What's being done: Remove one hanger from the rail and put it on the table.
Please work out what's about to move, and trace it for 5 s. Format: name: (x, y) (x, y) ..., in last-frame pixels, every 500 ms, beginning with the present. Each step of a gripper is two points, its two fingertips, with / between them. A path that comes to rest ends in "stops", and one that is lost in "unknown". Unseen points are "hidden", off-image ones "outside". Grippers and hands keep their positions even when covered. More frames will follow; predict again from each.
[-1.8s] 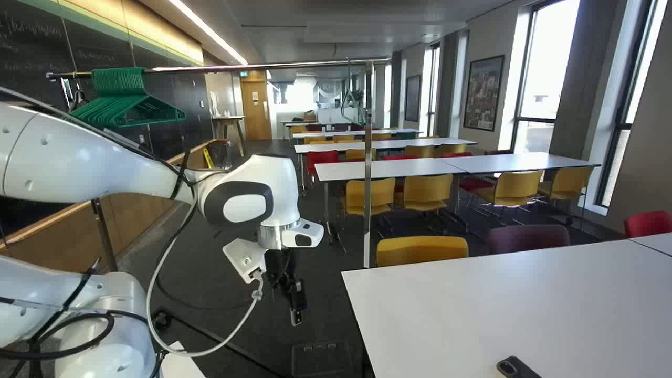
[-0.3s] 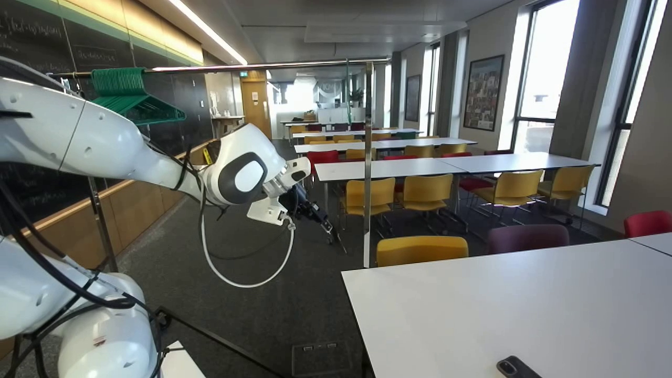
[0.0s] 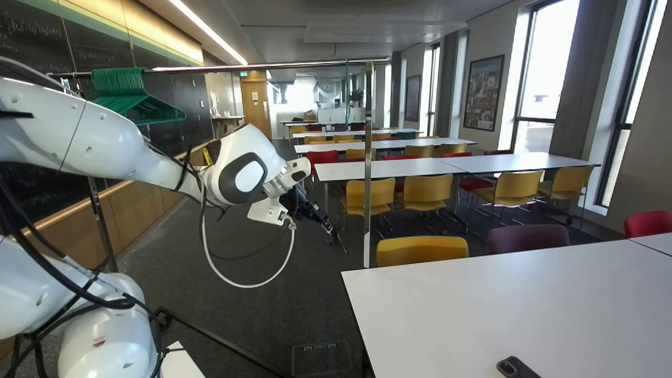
gripper: (331, 229)/(311, 226) (347, 192)/(328, 204) (352, 155)/(339, 177) (350, 150)/(340, 173) (349, 150)/(339, 173) (331, 130)/(329, 155) (329, 116)/(330, 140) (342, 112)/(342, 135) (346, 112)/(346, 135) (348, 112)/(347, 133) (351, 116)/(351, 128)

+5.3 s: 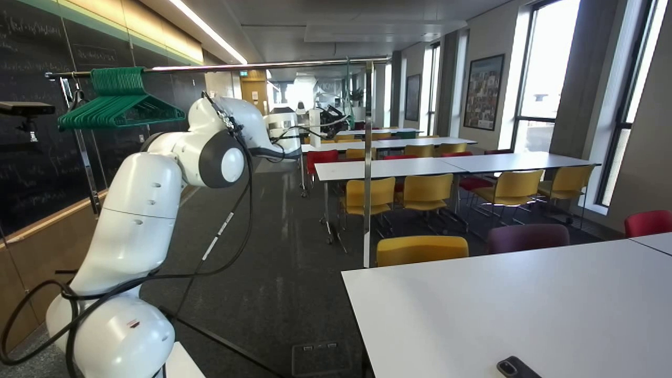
green plastic hanger: (348, 99) (348, 97) (343, 90) (338, 86) (334, 96) (334, 116) (350, 168) (363, 202) (374, 227) (384, 251) (386, 250)
gripper: (351, 118)/(351, 121) (350, 116)/(350, 119) (344, 105)/(344, 108) (340, 103)/(340, 106) (335, 118)/(334, 120) (333, 137)/(333, 140) (344, 183)/(342, 186) (360, 220)/(357, 221) (358, 243)/(355, 243) (372, 256)/(369, 256) (368, 250)/(365, 250)

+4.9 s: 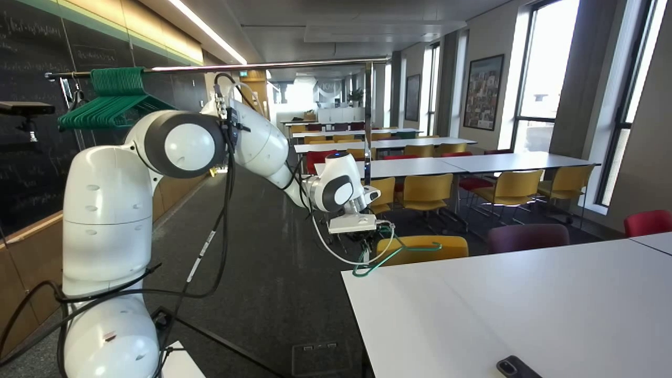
green plastic hanger: (386, 250) (382, 248) (381, 252) (380, 257) (380, 264) (390, 283) (401, 302) (404, 312) (404, 317) (404, 323) (403, 326)
gripper: (370, 250)/(367, 251) (363, 249)/(360, 249) (364, 249)/(361, 250) (363, 251)/(360, 251) (360, 262)/(356, 262) (370, 282)/(367, 282) (380, 300)/(377, 300) (383, 312)/(380, 312) (383, 313)/(380, 313) (383, 321)/(380, 321) (388, 320)/(377, 320)

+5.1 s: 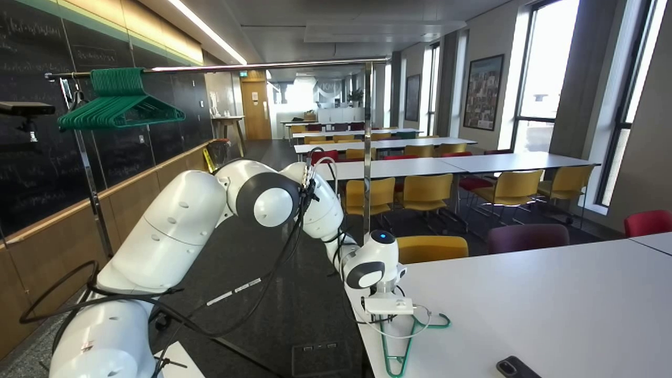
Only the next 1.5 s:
gripper: (389, 320)/(376, 320) (386, 288)/(361, 289) (360, 265)/(334, 261) (353, 255)/(329, 250)

